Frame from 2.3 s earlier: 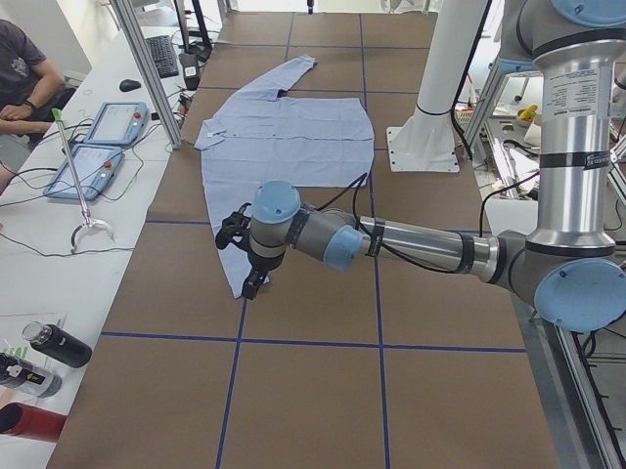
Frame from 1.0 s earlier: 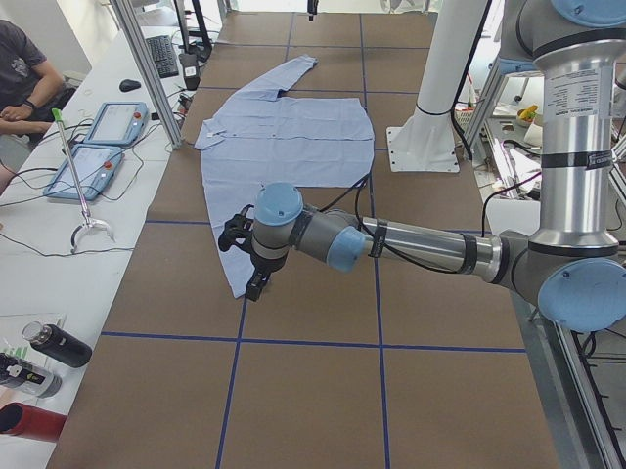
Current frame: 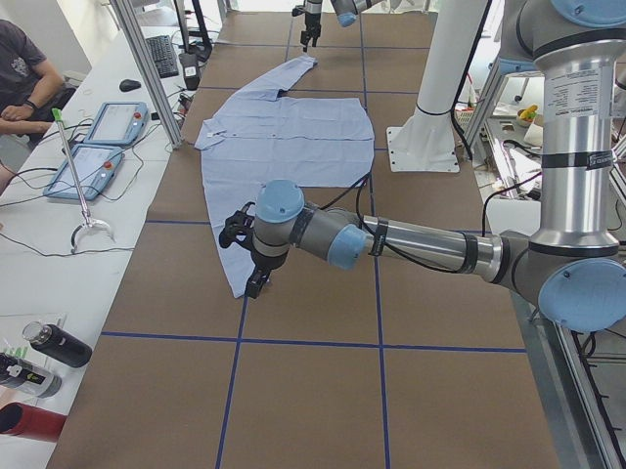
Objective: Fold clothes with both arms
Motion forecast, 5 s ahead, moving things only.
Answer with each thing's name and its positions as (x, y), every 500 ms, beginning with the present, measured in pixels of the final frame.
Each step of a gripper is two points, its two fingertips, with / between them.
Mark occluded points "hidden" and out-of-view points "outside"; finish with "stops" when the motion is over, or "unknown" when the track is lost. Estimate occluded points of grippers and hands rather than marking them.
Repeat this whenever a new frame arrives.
robot's left gripper: (256, 292)/(272, 263) (257, 291)/(273, 262) (257, 290)/(273, 261) (259, 291)/(275, 262) (259, 290)/(275, 261) (259, 288)/(276, 259) (261, 287)/(277, 258) (261, 288)/(277, 258) (263, 284)/(279, 255) stops
robot's right gripper: (306, 53)/(314, 48) (308, 58)/(316, 53) (310, 60)/(318, 55) (313, 61)/(320, 57) (317, 60)/(317, 60) (314, 58)/(314, 58) (287, 64)/(288, 64) (264, 79)/(264, 79) (253, 96)/(254, 96) (255, 114)/(255, 114) (255, 126)/(255, 126)

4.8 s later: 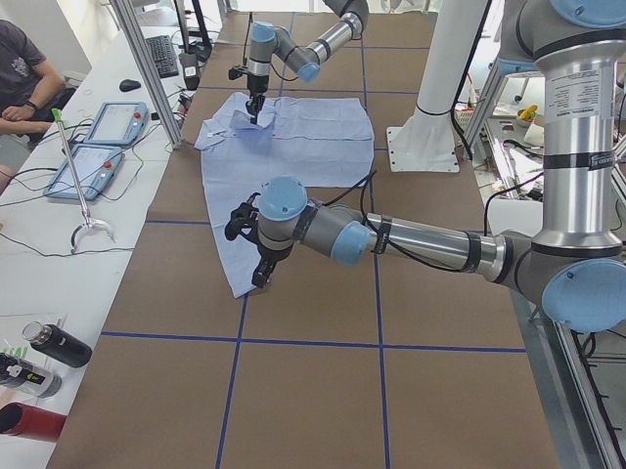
robot's left gripper: (263, 281)/(279, 251) (263, 280)/(280, 251) (263, 279)/(279, 250) (261, 280)/(276, 251) (266, 289)/(273, 260) (266, 289)/(268, 263) (265, 292)/(266, 269) (266, 285)/(267, 266) (264, 279)/(265, 270) (258, 262)/(258, 261) (239, 196)/(239, 195)
robot's right gripper: (254, 122)/(254, 122) (255, 130)/(255, 130) (252, 133)/(255, 130) (245, 127)/(255, 121) (243, 106)/(255, 101) (246, 83)/(257, 78) (248, 74)/(259, 69) (251, 69)/(262, 64) (254, 66)/(264, 62) (254, 64)/(265, 60) (261, 56)/(268, 49)

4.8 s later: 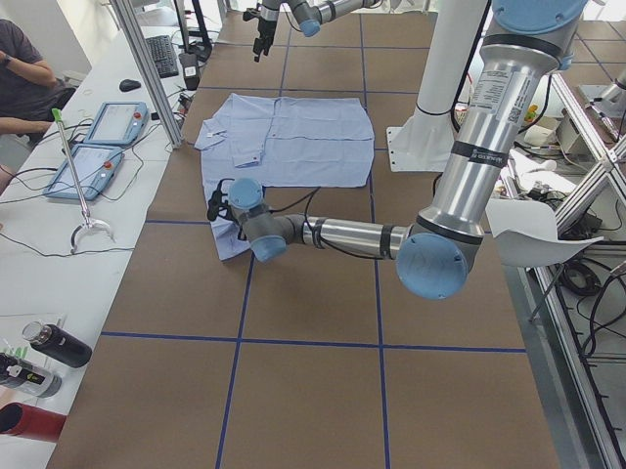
robot's left gripper: (245, 220)/(246, 219) (240, 156)/(241, 155) (259, 119)/(259, 118) (265, 103)/(266, 102) (269, 96)/(270, 95) (272, 98)/(274, 92) (272, 94)/(277, 76) (275, 99)/(283, 79) (281, 119)/(291, 99) (290, 142)/(299, 121) (293, 148)/(301, 127)
robot's right gripper: (258, 60)/(266, 54) (268, 48)/(274, 41) (274, 36)/(280, 29) (276, 34)/(282, 27) (276, 34)/(282, 27) (276, 34)/(282, 27) (276, 33)/(282, 27) (284, 31)/(293, 27) (298, 42)/(310, 40) (320, 66)/(334, 63) (341, 85)/(353, 81)

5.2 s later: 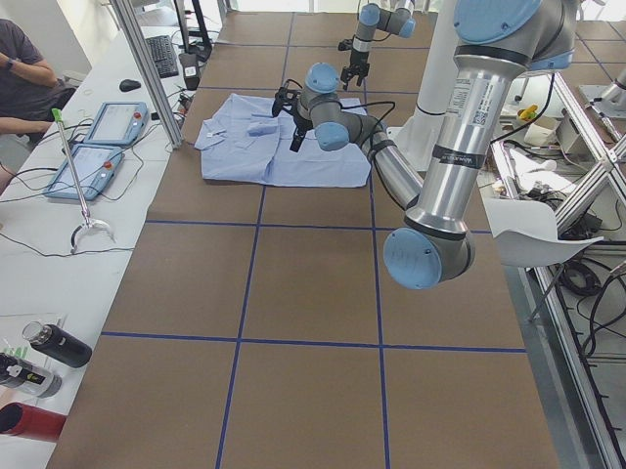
robot's left gripper: (293, 149)/(301, 127) (294, 151)/(302, 129) (294, 151)/(302, 128) (294, 151)/(302, 128) (295, 150)/(302, 128) (295, 150)/(303, 127) (299, 151)/(304, 127) (326, 156)/(325, 133) (360, 169)/(354, 148) (363, 182)/(357, 165) (362, 188)/(357, 174)
robot's right gripper: (345, 89)/(358, 85) (348, 94)/(360, 89) (349, 99)/(360, 95) (351, 101)/(360, 97) (353, 101)/(361, 97) (356, 100)/(360, 98) (359, 98)/(359, 98) (361, 95)/(361, 95) stops

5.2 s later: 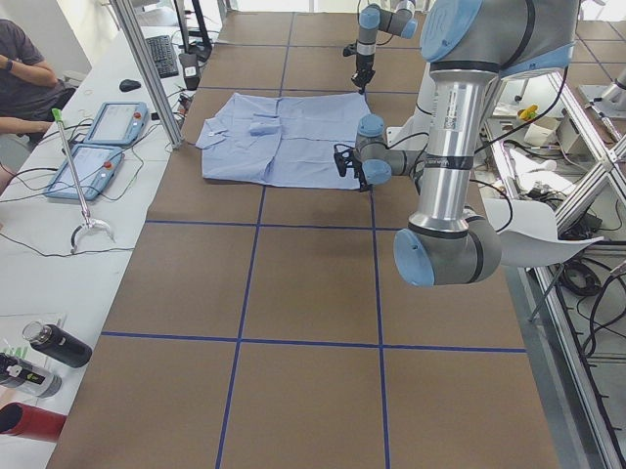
light blue shirt: (286, 141) (286, 141) (286, 141) (287, 139) (289, 137) (291, 135) (291, 135) (277, 140) (268, 142) (263, 143) (263, 143)
robot's left gripper: (362, 190)/(357, 176) (362, 190)/(358, 179) (361, 189)/(358, 182) (359, 185)/(359, 185) (362, 172)/(362, 172) (372, 159)/(372, 159) (368, 148)/(368, 148) (319, 138)/(319, 137) (275, 137)/(275, 137) (249, 143)/(249, 143) (232, 155)/(232, 155)
robot's right gripper: (362, 93)/(362, 93) (362, 93)/(362, 93) (361, 92)/(362, 92) (361, 92)/(361, 92) (363, 89)/(363, 89) (371, 86)/(371, 86) (364, 76)/(364, 76) (324, 73)/(324, 73) (287, 60)/(288, 60) (263, 66)/(264, 66) (250, 78)/(250, 78)

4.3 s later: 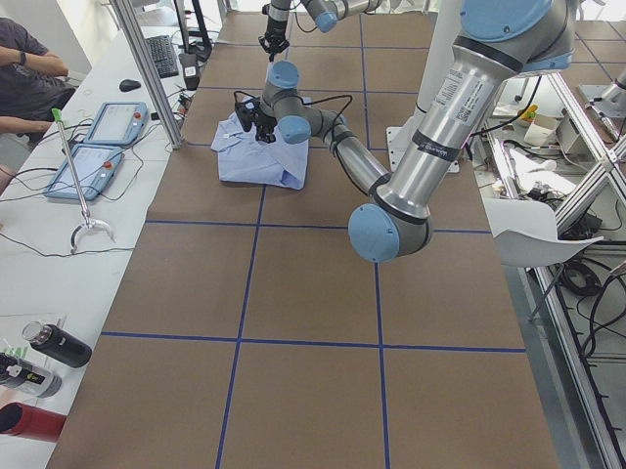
light blue shirt: (263, 144) (263, 143) (262, 142) (262, 142) (262, 143) (262, 143) (262, 143) (262, 143) (268, 141) (289, 135) (310, 128)
robot's left gripper: (260, 139)/(260, 138) (239, 151)/(239, 150) (227, 161)/(227, 160) (223, 166)/(223, 166) (220, 172)/(216, 158) (225, 163)/(221, 140) (226, 164)/(223, 140) (226, 162)/(223, 139) (226, 161)/(223, 138) (226, 159)/(223, 135) (232, 145)/(230, 121)
robot's right gripper: (273, 61)/(273, 61) (255, 74)/(255, 74) (247, 83)/(247, 83) (246, 90)/(248, 90) (239, 90)/(250, 88) (262, 87)/(279, 85) (285, 96)/(302, 93) (292, 99)/(307, 97) (299, 100)/(303, 99) (315, 92)/(315, 92) (365, 92)/(365, 91)

